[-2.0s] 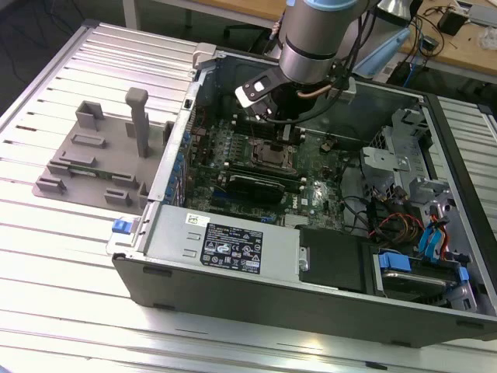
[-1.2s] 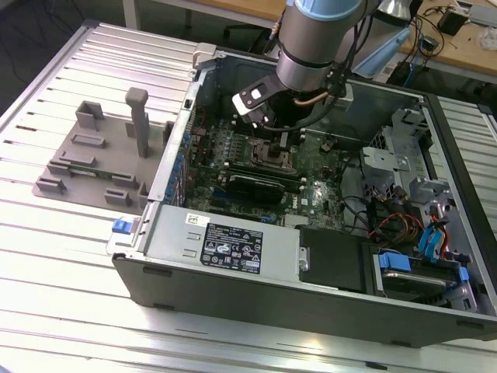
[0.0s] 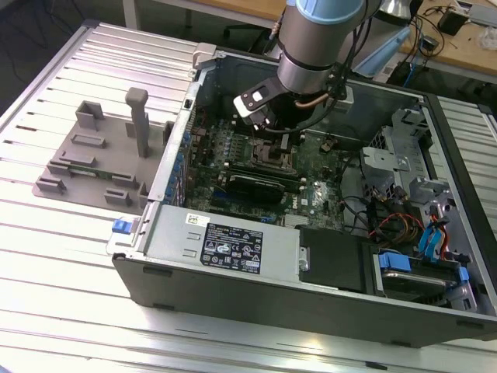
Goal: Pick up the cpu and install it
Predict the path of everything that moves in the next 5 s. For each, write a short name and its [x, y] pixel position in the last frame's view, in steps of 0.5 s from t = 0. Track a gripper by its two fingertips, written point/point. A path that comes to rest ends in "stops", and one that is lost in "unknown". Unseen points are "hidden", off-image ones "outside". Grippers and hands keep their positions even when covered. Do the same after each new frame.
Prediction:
black robot gripper: [273, 159]/[277, 159] [273, 157]/[278, 158] [274, 155]/[279, 156] [274, 153]/[279, 154] [274, 151]/[278, 152] stops

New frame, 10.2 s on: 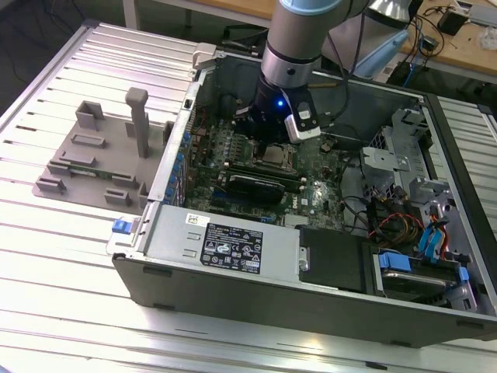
thin metal CPU socket lever: [252, 151] [252, 151] [252, 151] [252, 151] [252, 151] [252, 151] [252, 151] [252, 147] [252, 140] [252, 131] [252, 130]
black robot gripper: [259, 156]/[261, 153] [258, 157]/[259, 154] [257, 158]/[259, 154] [257, 158]/[259, 155] [256, 158]/[258, 155] [255, 158]/[257, 155] [255, 158]/[256, 155] [255, 155]/[257, 152] [257, 149]/[258, 146] [259, 141]/[261, 138] [266, 142]/[267, 139]

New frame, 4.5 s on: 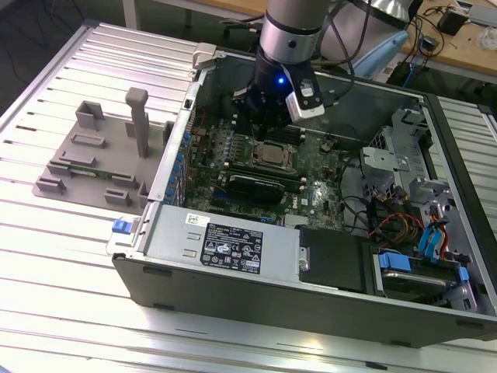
black robot gripper: [259, 141]/[261, 138] [266, 142]/[267, 139] [272, 144]/[273, 141] [278, 146]/[280, 143] [278, 146]/[280, 143] [278, 146]/[280, 143] [274, 145]/[275, 142] [267, 144]/[269, 141] [260, 142]/[262, 138] [253, 139]/[255, 136] [248, 137]/[249, 134]

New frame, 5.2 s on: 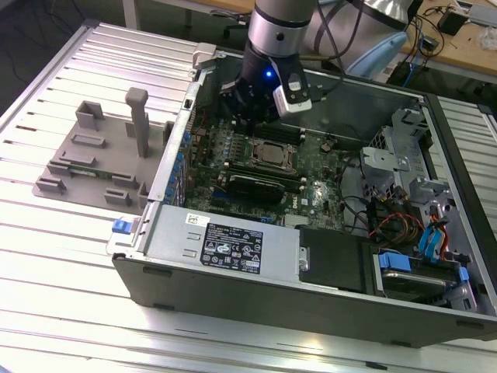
black robot gripper: [248, 136]/[249, 133] [248, 130]/[249, 127] [245, 130]/[246, 127] [242, 129]/[244, 126] [241, 126]/[242, 123] [239, 122]/[241, 119] [240, 121]/[241, 118] [243, 120]/[244, 116] [248, 118]/[249, 115] [251, 120]/[253, 117] [254, 122]/[256, 119]

